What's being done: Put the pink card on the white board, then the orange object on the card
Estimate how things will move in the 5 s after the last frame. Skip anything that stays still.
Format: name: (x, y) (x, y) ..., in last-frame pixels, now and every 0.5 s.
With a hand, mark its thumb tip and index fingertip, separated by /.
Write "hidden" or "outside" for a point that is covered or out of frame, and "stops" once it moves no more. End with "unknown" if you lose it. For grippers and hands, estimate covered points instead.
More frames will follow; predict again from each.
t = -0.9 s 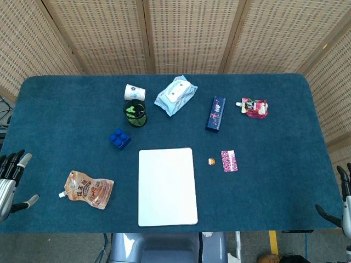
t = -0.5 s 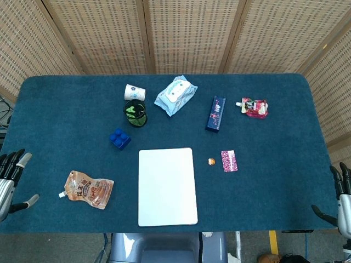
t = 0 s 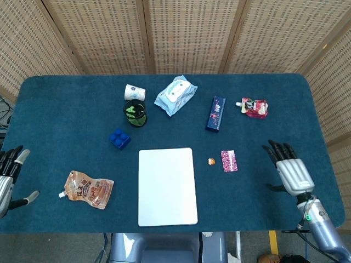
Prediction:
pink patterned card: (229, 161) (229, 161) (229, 161) (229, 161) (229, 161) (229, 163) (223, 164) (206, 170) (182, 176) (169, 175) (167, 174)
left robot hand: (38, 192)/(29, 151) (38, 187)/(29, 146) (40, 186)/(31, 145) (39, 186)/(30, 145) (41, 185)/(32, 144) (41, 185)/(32, 144) (42, 185)/(32, 144) (40, 185)/(31, 144) (38, 186)/(29, 144) (38, 186)/(29, 145) (40, 186)/(32, 145)
right robot hand: (267, 186)/(263, 146) (245, 168)/(236, 138) (235, 170)/(227, 142) (235, 173)/(227, 146) (235, 173)/(228, 148) (236, 174)/(230, 150) (232, 174)/(225, 149) (215, 178)/(208, 153) (191, 185)/(182, 159) (189, 182)/(179, 150) (203, 171)/(197, 144)

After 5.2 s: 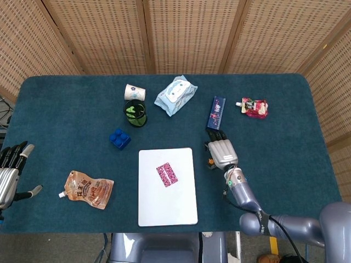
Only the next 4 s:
small round orange object: (212, 162) (212, 162) (212, 162) (212, 162) (211, 163) (203, 164) (184, 166) (172, 171) (171, 172)
right robot hand: (209, 167)/(206, 145) (211, 167)/(208, 152) (212, 166)/(210, 156) (212, 166)/(211, 157) (212, 168)/(210, 158) (205, 169)/(203, 158) (185, 172)/(182, 160) (174, 177)/(169, 165) (173, 178)/(168, 166)

